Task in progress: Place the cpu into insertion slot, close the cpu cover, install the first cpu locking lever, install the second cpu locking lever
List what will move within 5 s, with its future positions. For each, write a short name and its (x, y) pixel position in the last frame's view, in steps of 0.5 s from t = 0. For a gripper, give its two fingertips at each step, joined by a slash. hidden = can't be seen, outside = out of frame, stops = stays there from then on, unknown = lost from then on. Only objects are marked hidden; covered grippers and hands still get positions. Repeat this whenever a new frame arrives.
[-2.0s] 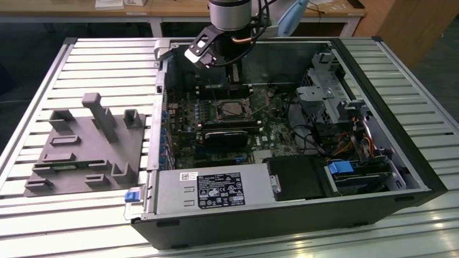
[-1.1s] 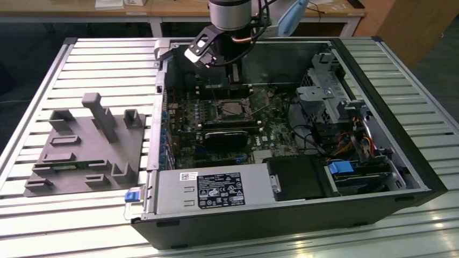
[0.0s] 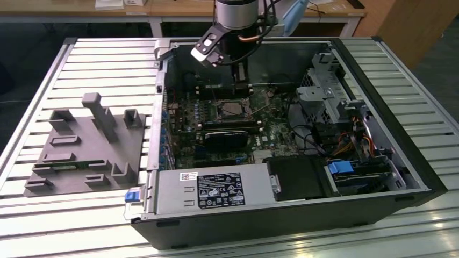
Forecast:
gripper: (240, 97)/(240, 97) (247, 97)/(247, 97) (254, 96)/(254, 96) (260, 96)/(260, 96) (267, 96)/(267, 96) (274, 95)/(274, 95) (278, 95)/(278, 95) (278, 96)/(278, 96) (276, 98)/(276, 98) stops

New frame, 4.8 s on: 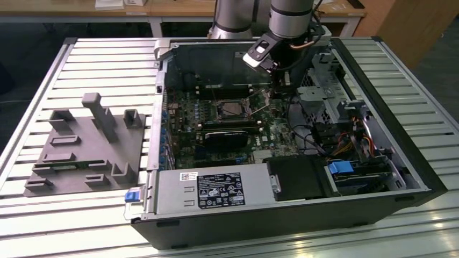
metal CPU socket cover: (257, 102) (257, 101) (256, 101) (255, 100) (254, 100) (253, 100) (251, 99) (248, 99) (246, 100) (243, 101) (241, 102)
gripper: (275, 100)/(275, 100) (275, 100)/(275, 100) (270, 101)/(270, 101) (269, 101)/(269, 101) (268, 101)/(268, 101) (264, 101)/(264, 101) (259, 101)/(259, 101) (254, 102)/(254, 102) (251, 102)/(251, 102) (249, 102)/(249, 102) (247, 102)/(247, 102)

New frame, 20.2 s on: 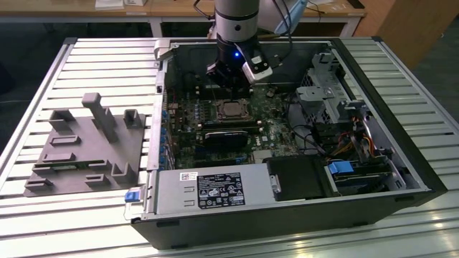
gripper: (235, 100)/(235, 100) (235, 100)/(235, 100) (235, 99)/(235, 99) (235, 98)/(235, 98) (232, 98)/(232, 98) (225, 98)/(225, 98) (218, 99)/(218, 99) (212, 99)/(212, 99) (211, 99)/(211, 99) (209, 97)/(209, 97) (208, 94)/(208, 94)

